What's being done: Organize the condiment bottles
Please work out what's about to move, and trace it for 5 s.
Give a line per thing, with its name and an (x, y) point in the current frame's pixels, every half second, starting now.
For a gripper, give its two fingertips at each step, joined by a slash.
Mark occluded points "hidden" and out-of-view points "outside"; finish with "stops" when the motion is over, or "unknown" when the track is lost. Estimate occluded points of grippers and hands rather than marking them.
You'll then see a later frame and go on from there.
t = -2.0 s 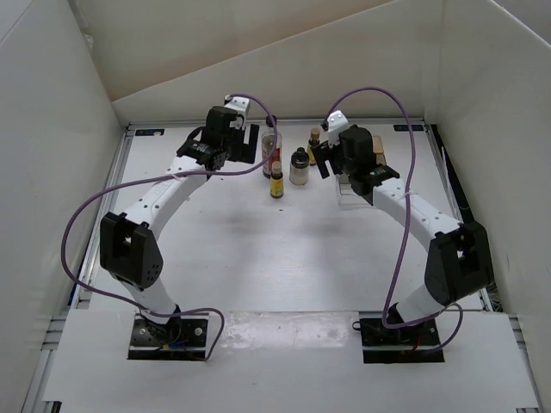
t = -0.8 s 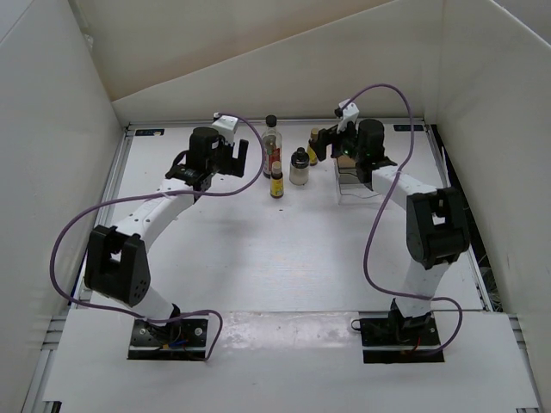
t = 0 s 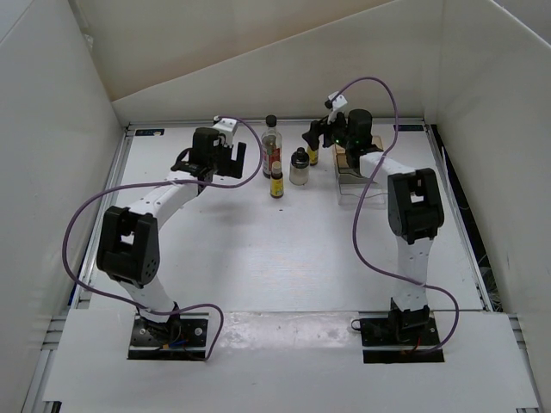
small yellow-label bottle: (313, 146) (313, 146) (313, 149) (320, 150) (352, 138) (366, 156) (377, 172) (382, 175) (378, 178) stops
robot's left gripper: (217, 160)/(242, 166) (220, 160)/(244, 166) (220, 160)/(244, 166) (220, 161)/(245, 166) (223, 161)/(248, 166) (227, 161)/(251, 167) (229, 161)/(253, 167) stops
robot's right gripper: (303, 135)/(321, 124) (306, 137)/(318, 131) (306, 139)/(312, 136) (307, 139)/(314, 134) (341, 122)/(350, 117) (360, 145)/(369, 142) (374, 157)/(383, 155) (380, 162)/(389, 161) (375, 166)/(385, 165) (365, 165)/(387, 162) (351, 144)/(375, 134)

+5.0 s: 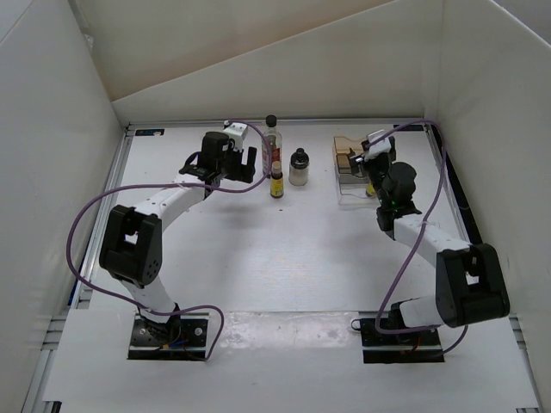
small yellow-label bottle: (276, 180) (276, 180) (276, 180) (276, 180) (276, 180) (276, 180) (279, 180) (295, 178) (343, 173) (354, 173) (356, 174)
robot's left gripper: (230, 164)/(254, 171) (228, 164)/(252, 171) (224, 167)/(248, 173) (218, 166)/(243, 171) (218, 166)/(243, 171) (217, 166)/(241, 171) (217, 166)/(241, 171) (217, 167)/(241, 172) (226, 169)/(250, 175) stops
robot's right gripper: (352, 147)/(376, 137) (302, 162)/(320, 148) (270, 184)/(284, 168) (264, 174)/(278, 159) (269, 168)/(283, 155) (267, 171)/(278, 161) (266, 171)/(271, 166) (284, 172)/(290, 166) (334, 158)/(342, 154) (346, 160)/(354, 157) (351, 162)/(359, 160)

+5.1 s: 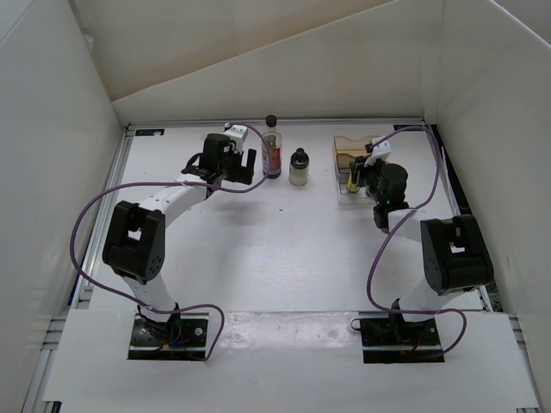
robot's left gripper: (229, 167)/(253, 173) (229, 167)/(253, 174) (229, 167)/(253, 174) (229, 167)/(253, 174) (229, 167)/(253, 173) (226, 167)/(250, 173) (219, 162)/(244, 167) (217, 161)/(242, 166) (214, 163)/(239, 168) stops
robot's right gripper: (352, 161)/(360, 159) (351, 165)/(360, 164) (348, 165)/(361, 163) (343, 164)/(363, 160) (347, 146)/(368, 140) (312, 115)/(331, 103) (294, 101)/(312, 89) (278, 131)/(292, 121) (261, 143)/(273, 131) (267, 136)/(281, 124) (272, 127)/(286, 115)

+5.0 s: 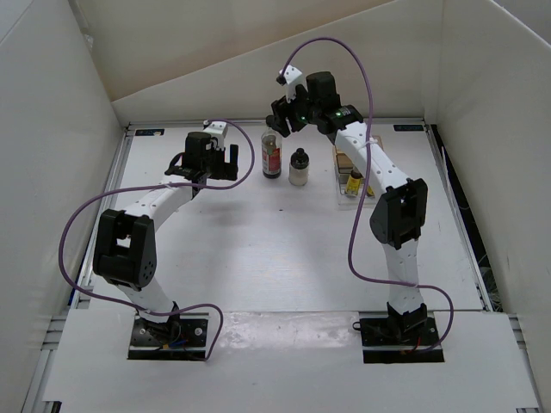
tall red-label bottle: (271, 148) (271, 148) (271, 148) (271, 148) (270, 150) (269, 151) (269, 151) (272, 147) (280, 139) (294, 128) (317, 122)
robot's right gripper: (272, 127)/(286, 115) (268, 125)/(281, 114) (265, 131)/(277, 121) (262, 129)/(273, 119) (263, 126)/(269, 121) (261, 127)/(267, 121) (261, 126)/(267, 120) (266, 123)/(272, 117) (272, 117)/(279, 111) (287, 103)/(295, 97) (312, 93)/(321, 89)

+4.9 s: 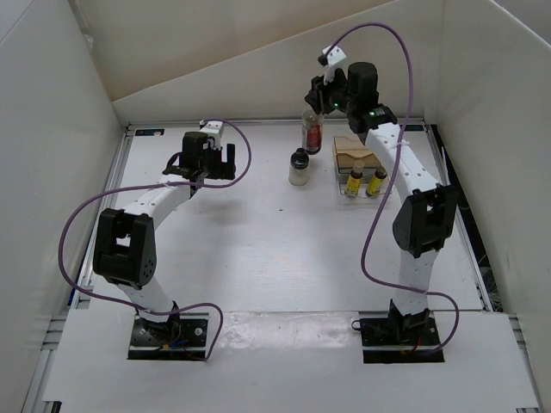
tall red-label bottle: (313, 124) (333, 118) (357, 115) (362, 119) (357, 130) (353, 134) stops
robot's right gripper: (306, 97)/(315, 92) (328, 88)/(337, 84) (359, 82)/(368, 79) (365, 86)/(374, 83) (360, 102)/(369, 99) (353, 109)/(361, 107) (349, 114)/(362, 110) (342, 101)/(366, 91) (299, 114)/(322, 97) (287, 148)/(305, 137) (294, 139)/(313, 130)

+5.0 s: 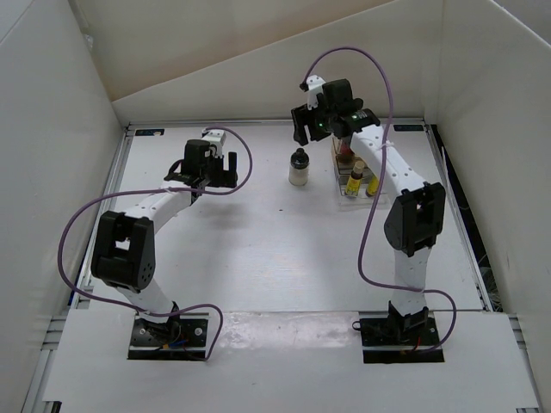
black-capped white shaker: (299, 167) (299, 167) (299, 167) (299, 167) (299, 167) (299, 170) (306, 158) (336, 148) (352, 150) (351, 152) (350, 157)
robot's right gripper: (294, 138)/(312, 129) (293, 163)/(310, 155) (290, 159)/(307, 151) (290, 159)/(304, 152) (293, 157)/(302, 152) (295, 157)/(301, 153) (301, 145)/(307, 141) (332, 132)/(339, 129) (352, 136)/(359, 134) (353, 137)/(360, 135) (350, 144)/(357, 143)

